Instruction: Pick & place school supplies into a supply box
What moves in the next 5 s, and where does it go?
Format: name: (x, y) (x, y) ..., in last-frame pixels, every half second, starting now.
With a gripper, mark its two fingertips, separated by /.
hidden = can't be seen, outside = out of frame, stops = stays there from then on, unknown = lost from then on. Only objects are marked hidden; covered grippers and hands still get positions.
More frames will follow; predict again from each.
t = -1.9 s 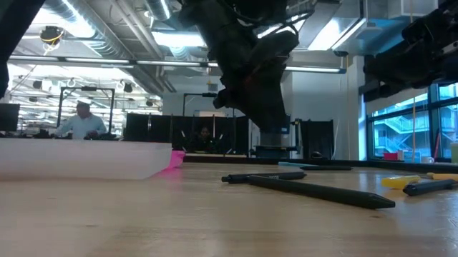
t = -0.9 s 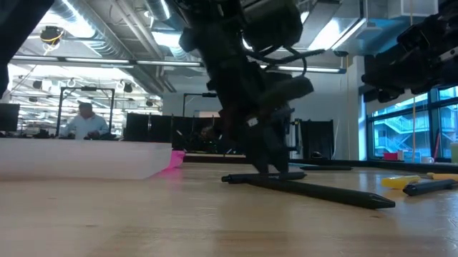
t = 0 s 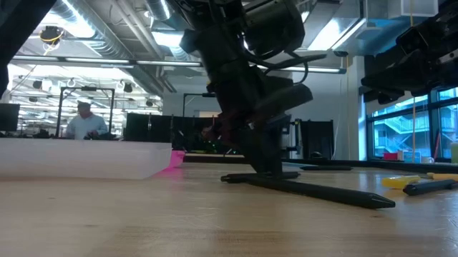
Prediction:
black click pen: (260, 177) (243, 176) (239, 175) (234, 175) (230, 175) (231, 175) (218, 171) (186, 101) hidden hidden hidden
robot's left gripper: (256, 188)/(266, 190) (243, 191)/(245, 192) (231, 192)/(232, 193) (238, 178)/(241, 180) (237, 180)/(243, 183) (234, 182)/(236, 183) (230, 171)/(230, 171) (196, 102)/(197, 101) (125, 127)/(125, 127) (102, 159)/(102, 159) (105, 158)/(104, 157)

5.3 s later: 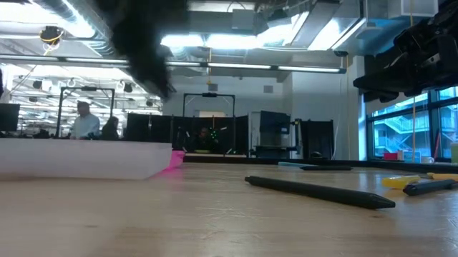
black click pen: (321, 192) (321, 192) (321, 192) (322, 192) (318, 175) (268, 119) (181, 94) (119, 122) hidden hidden hidden
robot's left gripper: (168, 100)/(166, 93) (255, 100)/(248, 98) (280, 153)/(270, 153) (270, 188)/(260, 190) (264, 188)/(262, 188) (232, 107)/(230, 106) (152, 75)/(152, 74) (88, 131)/(88, 130) (63, 147)/(62, 147) (48, 156)/(47, 155) (72, 128)/(70, 121)

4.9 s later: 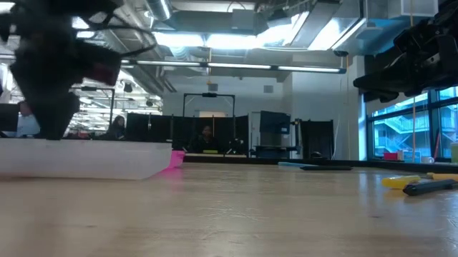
black click pen: (326, 168) (326, 168) (326, 168) (326, 168) (326, 168) (326, 168) (326, 168) (326, 168) (326, 168) (323, 167) (317, 160)
robot's left gripper: (55, 143)/(53, 138) (178, 68)/(180, 59) (191, 66)/(193, 57) (192, 69)/(193, 61) (192, 70)/(194, 63) (195, 71)/(197, 64) (196, 71)/(198, 64) (197, 69)/(199, 62) stops
robot's right gripper: (354, 83)/(353, 84) (354, 80)/(353, 82) (349, 107)/(350, 109) (328, 137)/(330, 137) (300, 128)/(302, 129) (323, 145)/(327, 146) (339, 149)/(339, 148) (348, 168)/(345, 166) (346, 174)/(343, 173) (344, 174)/(343, 174) (338, 164)/(337, 164)

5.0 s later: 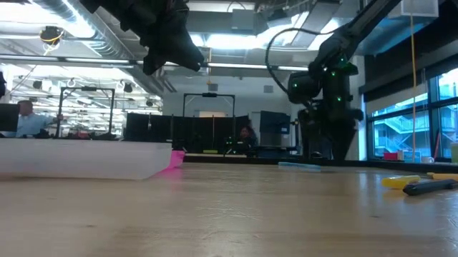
black click pen: (317, 160) (279, 124) (239, 89) hidden hidden hidden hidden hidden hidden hidden hidden
robot's left gripper: (199, 69)/(202, 63) (201, 67)/(204, 60) (184, 37)/(186, 29) outside outside outside outside outside outside outside outside
robot's right gripper: (338, 164)/(337, 164) (296, 134)/(296, 136) (241, 86)/(241, 90) (216, 50)/(216, 54) outside outside outside outside outside stops

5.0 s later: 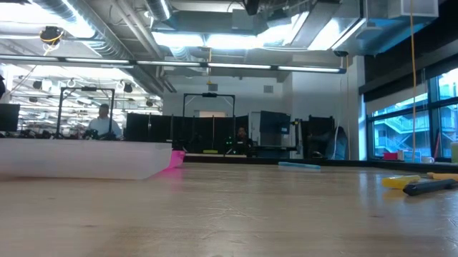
black click pen: hidden hidden (139, 64) (69, 131) hidden hidden hidden hidden hidden hidden hidden
robot's left gripper: outside outside (169, 50)/(169, 48) (119, 127)/(119, 126) (103, 155)/(102, 155) (103, 155)/(102, 155) (95, 154)/(94, 153) (97, 155)/(96, 153) (139, 122)/(139, 116) (170, 103)/(171, 97) (188, 89)/(188, 83)
robot's right gripper: outside outside/(219, 12) (258, 75)/(263, 80) (271, 109)/(280, 112) (295, 136)/(306, 136) (302, 152)/(312, 153) (304, 171)/(314, 170) (311, 172)/(313, 172) (311, 171)/(312, 171) (314, 169)/(314, 169) (309, 169)/(309, 169)

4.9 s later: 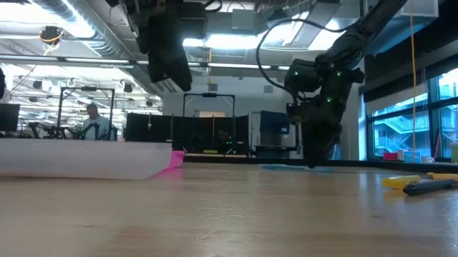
light blue pen: (296, 168) (306, 171) (315, 174) (319, 175) (320, 175) (320, 175) (320, 175) (320, 175) (320, 174) (307, 136) (296, 103)
robot's left gripper: (188, 89)/(188, 83) (188, 89)/(188, 83) (187, 89)/(188, 84) (187, 90)/(188, 84) (187, 89)/(188, 83) (186, 89)/(187, 83) (186, 90)/(186, 84) (186, 90)/(186, 84) (186, 90)/(186, 84) (189, 63)/(190, 56) (201, 6)/outside
robot's right gripper: (309, 168)/(309, 169) (330, 175)/(329, 176) (349, 181)/(347, 181) (353, 182)/(345, 182) (358, 182)/(342, 181) (310, 150)/(300, 150) (283, 144)/(273, 144) (288, 178)/(280, 174) (291, 190)/(289, 188) (283, 154)/(282, 154) (240, 4)/(240, 6)

